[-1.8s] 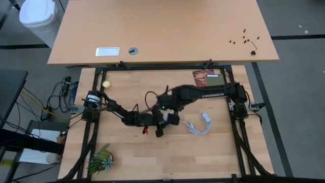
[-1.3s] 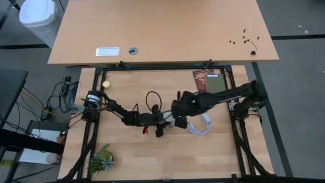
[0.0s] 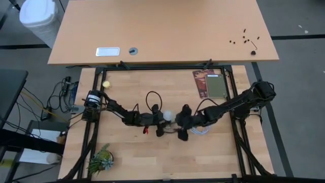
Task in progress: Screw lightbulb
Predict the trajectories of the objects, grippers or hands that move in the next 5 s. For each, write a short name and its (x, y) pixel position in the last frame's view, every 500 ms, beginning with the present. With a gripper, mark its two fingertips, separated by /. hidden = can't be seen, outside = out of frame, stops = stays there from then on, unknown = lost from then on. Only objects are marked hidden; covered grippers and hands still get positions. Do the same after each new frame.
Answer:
robot's right gripper: (173, 129)/(175, 119) (169, 127)/(170, 117) (171, 126)/(174, 116) (170, 130)/(171, 120) (171, 128)/(173, 118) (172, 125)/(172, 113) (168, 126)/(168, 114) (166, 127)/(164, 114) (167, 125)/(165, 115) (167, 124)/(167, 115) (164, 122)/(170, 115)

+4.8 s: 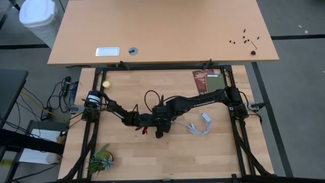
robot's right gripper: (165, 122)/(169, 115) (164, 122)/(170, 115) (167, 126)/(169, 115) (174, 127)/(175, 115) (178, 131)/(178, 118) (183, 134)/(185, 122) (174, 127)/(177, 115) (167, 125)/(168, 113) (162, 126)/(162, 114) (163, 124)/(162, 116) (162, 121)/(163, 112)

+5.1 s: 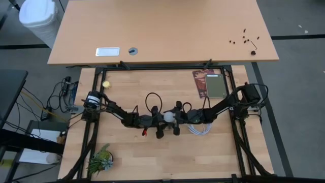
robot's right gripper: (162, 121)/(164, 113) (161, 123)/(164, 114) (161, 126)/(164, 115) (164, 127)/(167, 116) (164, 127)/(168, 115) (165, 128)/(168, 117) (166, 128)/(168, 117) (171, 128)/(173, 117) (176, 126)/(175, 115) (172, 125)/(169, 113) (170, 129)/(166, 116)

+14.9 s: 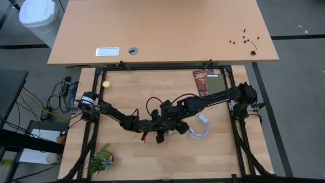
round lamp socket base: (168, 130) (167, 132) (166, 133) (165, 133) (163, 134) (163, 134) (163, 134) (164, 135) (164, 134) (165, 132) (165, 131)
robot's left gripper: (170, 122)/(172, 128) (170, 123)/(171, 131) (165, 124)/(165, 133) (159, 126)/(161, 135) (160, 127)/(163, 135) (157, 128)/(159, 136) (160, 126)/(161, 133) (166, 128)/(167, 135) (166, 127)/(167, 133) (167, 125)/(169, 131) (168, 125)/(170, 131)
robot's right gripper: (172, 125)/(164, 115) (180, 125)/(176, 113) (179, 135)/(177, 123) (172, 137)/(171, 125) (169, 139)/(168, 127) (173, 142)/(173, 129) (169, 136)/(169, 124) (168, 131)/(169, 119) (168, 135)/(169, 123) (164, 133)/(167, 121) (159, 129)/(162, 117)

